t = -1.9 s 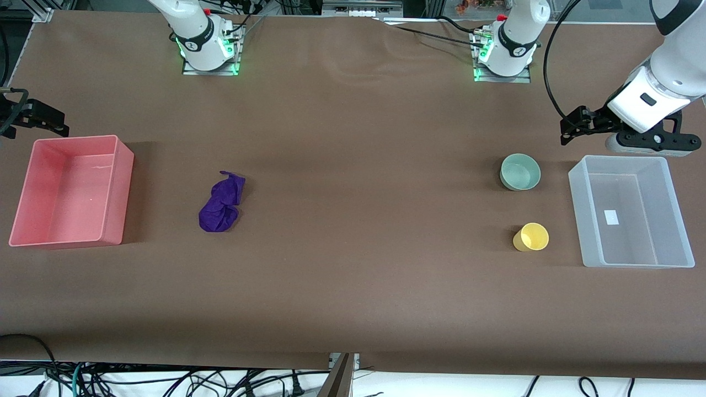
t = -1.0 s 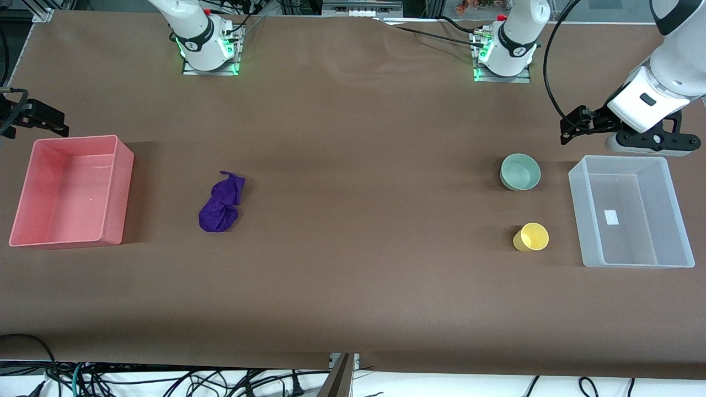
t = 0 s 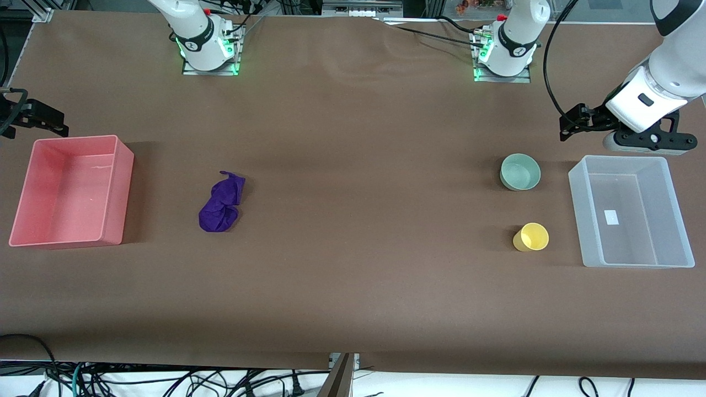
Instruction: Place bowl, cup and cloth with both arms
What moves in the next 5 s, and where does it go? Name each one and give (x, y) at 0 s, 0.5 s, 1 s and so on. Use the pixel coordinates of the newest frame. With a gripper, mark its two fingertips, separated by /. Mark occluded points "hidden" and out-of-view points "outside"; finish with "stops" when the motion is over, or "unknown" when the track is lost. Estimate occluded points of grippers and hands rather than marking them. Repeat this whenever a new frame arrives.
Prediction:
robot's left gripper: (563, 137)/(605, 140) (563, 137)/(605, 140) (564, 137)/(606, 140) (564, 137)/(606, 140) (564, 137)/(606, 140) (564, 137)/(606, 140) (552, 127)/(591, 130) (534, 167)/(566, 176) (520, 181)/(546, 194) (531, 179)/(544, 189) (529, 184)/(530, 184)
robot's right gripper: (16, 134)/(65, 132) (16, 134)/(65, 132) (16, 134)/(65, 132) (16, 134)/(65, 133) (23, 139)/(71, 137) (28, 139)/(75, 137) (54, 149)/(97, 145) (121, 174)/(155, 175) (175, 190)/(204, 195) (196, 199)/(222, 206) (218, 204)/(230, 208)

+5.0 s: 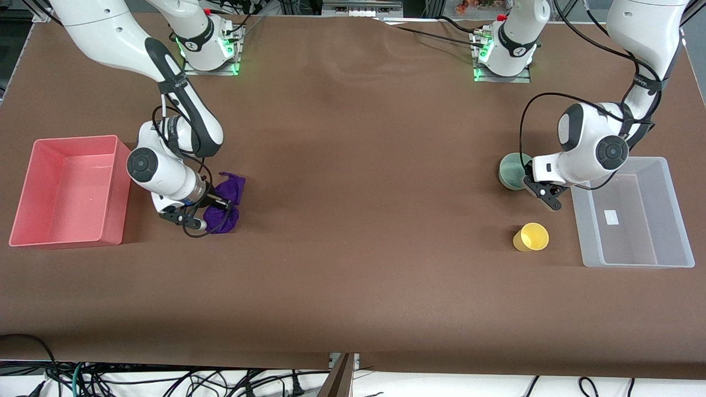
purple cloth: (223, 204) (171, 194) (88, 172) (63, 168) (77, 176) (86, 183) stops
green bowl: (517, 171) (555, 166) (602, 175) (616, 193) (613, 204) (613, 205) (613, 205) (613, 205) hidden (613, 205) (613, 205)
yellow cup: (531, 237) (531, 237) (531, 237) (531, 237) (531, 237) (531, 237) (531, 237) (531, 237) (532, 237) (556, 228) (623, 203)
robot's left gripper: (529, 184)/(530, 184) (563, 181)/(563, 181) (628, 184)/(629, 185) (633, 211)/(634, 211) (624, 214)/(631, 219) (628, 205)/(658, 223) (558, 216)/(591, 225) (537, 234)/(564, 236) (534, 238)/(542, 238) (556, 230)/(557, 230) (636, 202)/(637, 202)
robot's right gripper: (219, 205)/(229, 208) (184, 192)/(186, 193) (60, 161)/(63, 160) (46, 164)/(49, 163) (73, 171)/(76, 171) (66, 188)/(79, 186) (33, 187)/(69, 179) (65, 176)/(105, 169) (26, 149)/(73, 143) (32, 136)/(80, 134) (30, 135)/(78, 134)

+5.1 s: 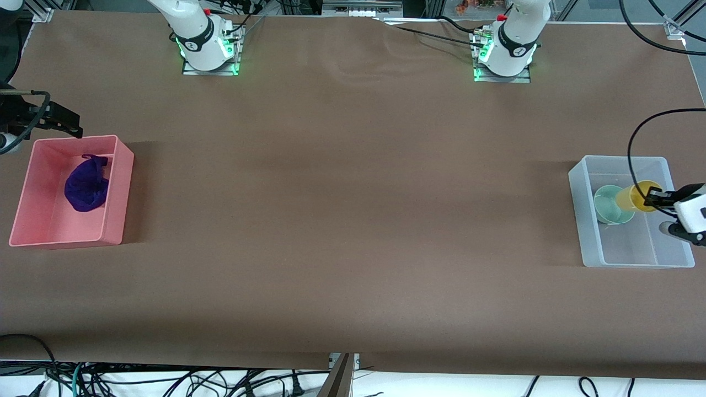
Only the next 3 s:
yellow cup: (639, 196) (619, 201) (613, 199) stops
robot's left gripper: (647, 202)/(648, 202) (629, 207)/(630, 208) (621, 203)/(624, 205) (625, 194)/(649, 205) (616, 173)/(654, 190) (576, 152)/(619, 166) (577, 151)/(620, 158)

